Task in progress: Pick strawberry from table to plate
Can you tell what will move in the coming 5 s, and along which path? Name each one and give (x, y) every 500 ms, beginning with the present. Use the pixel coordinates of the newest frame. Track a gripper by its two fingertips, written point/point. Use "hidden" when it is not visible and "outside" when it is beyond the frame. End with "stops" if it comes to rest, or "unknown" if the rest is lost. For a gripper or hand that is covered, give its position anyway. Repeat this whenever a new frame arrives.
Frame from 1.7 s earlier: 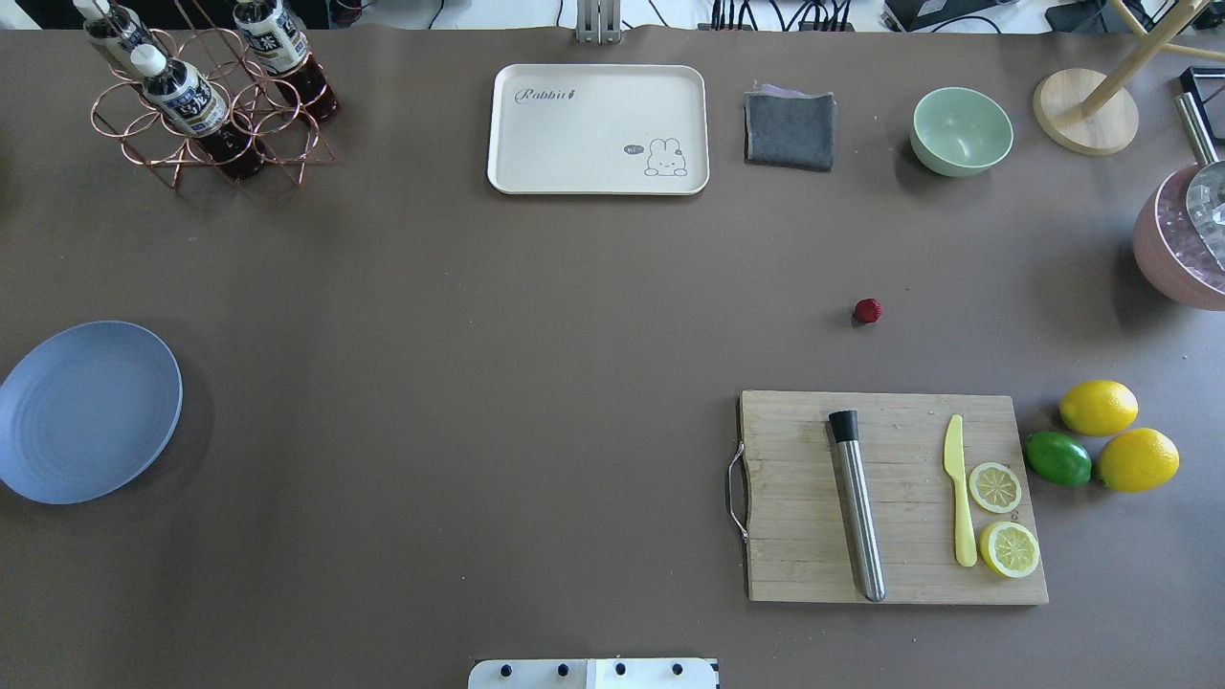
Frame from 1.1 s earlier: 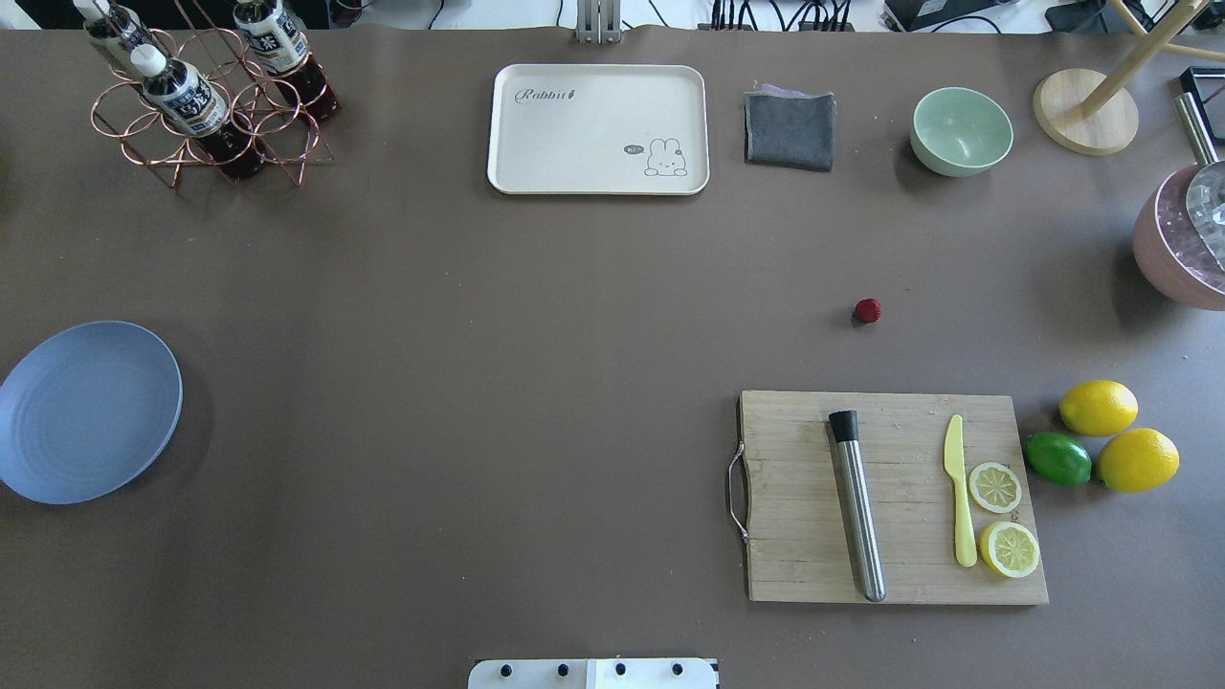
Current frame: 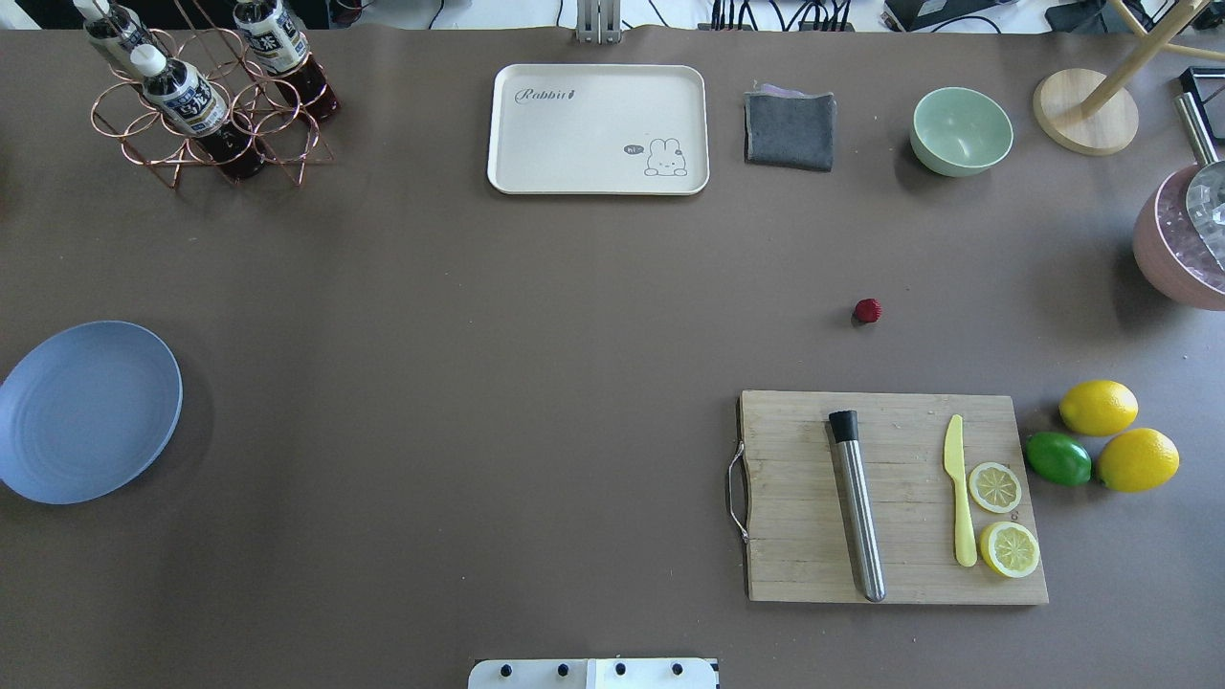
blue plate: (86, 411) (86, 411) (86, 411) (86, 411) (86, 411) (86, 411) (86, 411) (86, 411) (100, 412) (158, 328) (324, 321)
robot's left gripper: outside outside outside outside outside outside outside/(38, 380) (23, 375)/(51, 390) (48, 380)/(51, 382) (103, 308)/(106, 308) (259, 254)/(262, 253)

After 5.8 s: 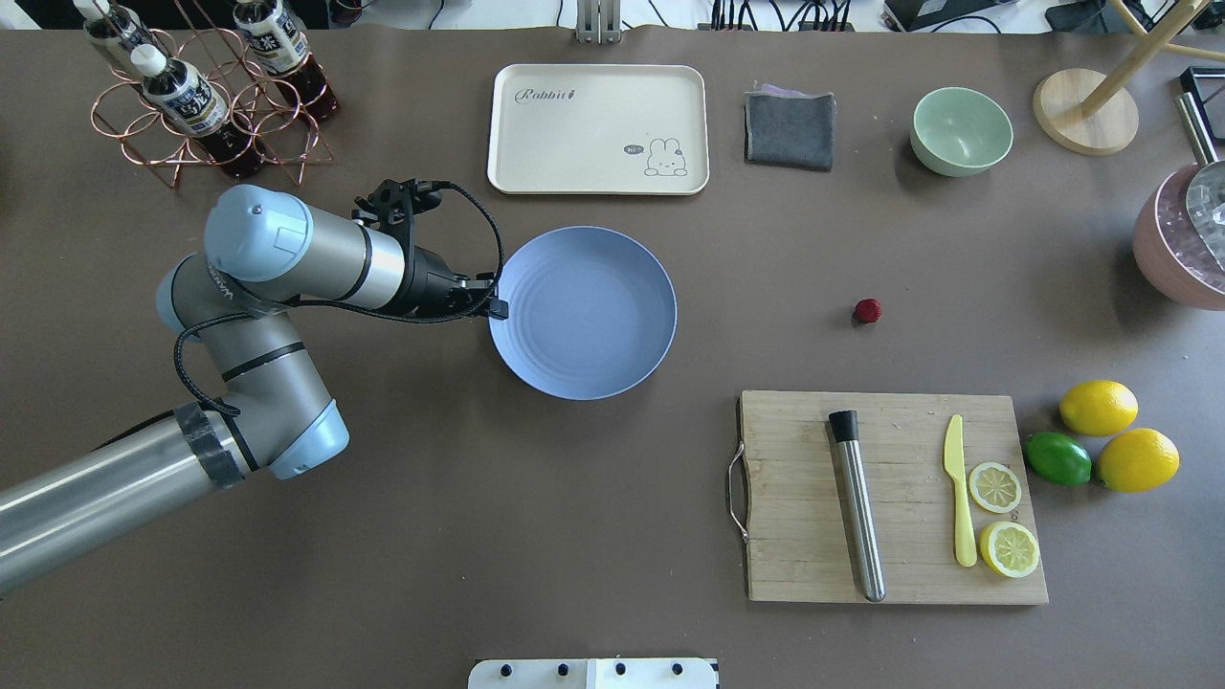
red strawberry: (867, 310) (867, 310) (867, 310) (867, 310) (867, 310) (867, 310) (867, 310) (867, 310) (856, 308) (815, 301) (736, 289)
robot's left gripper: (503, 319)/(506, 319) (507, 324)/(512, 324) (440, 299)/(490, 292) (265, 243)/(313, 243) outside/(30, 209) outside outside outside outside outside outside
robot's right gripper: outside outside outside (1066, 227)/(1138, 219) (925, 245)/(995, 245) (877, 248)/(945, 249) (849, 276)/(916, 275) (842, 293)/(905, 291) (847, 302)/(874, 303) (806, 283)/(829, 285) (685, 276)/(708, 284)

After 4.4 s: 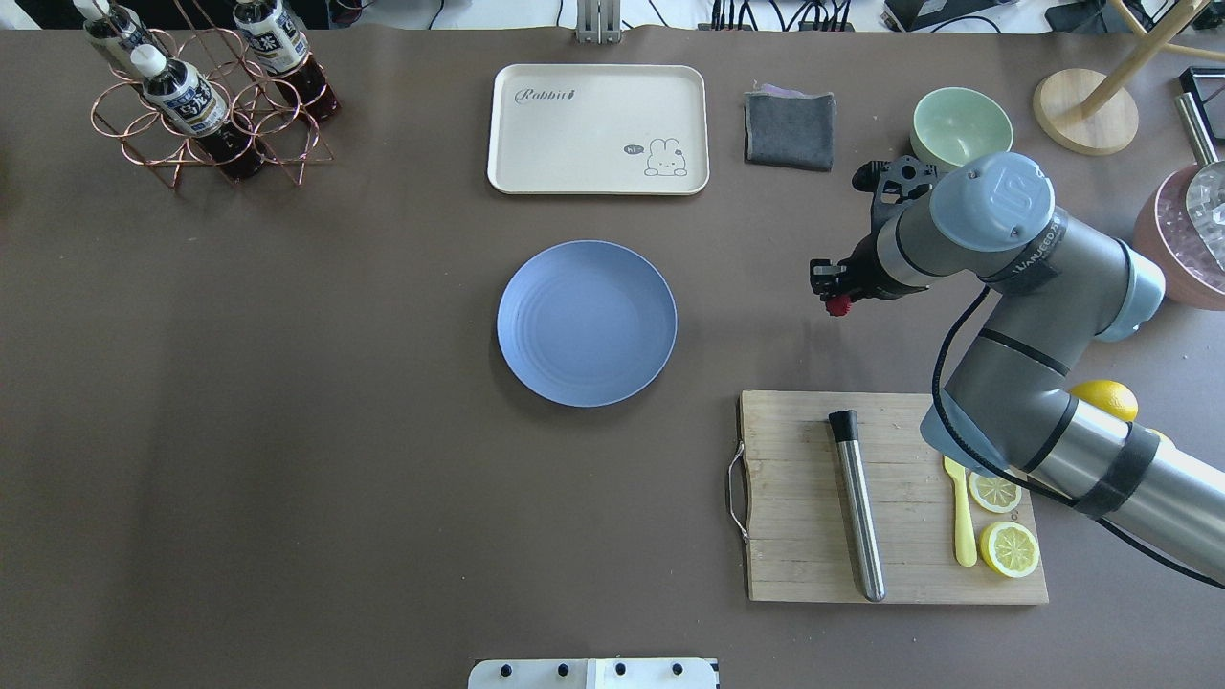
red strawberry: (836, 304) (758, 292) (620, 299) hidden hidden hidden (586, 320) stops
robot's right gripper: (824, 292)/(847, 294) (722, 274)/(746, 281) (610, 285)/(632, 294) (580, 298)/(602, 307) (581, 304)/(603, 313) (574, 294)/(616, 308) (632, 216)/(702, 232) (783, 179)/(857, 185) (1033, 192)/(1109, 178) outside outside

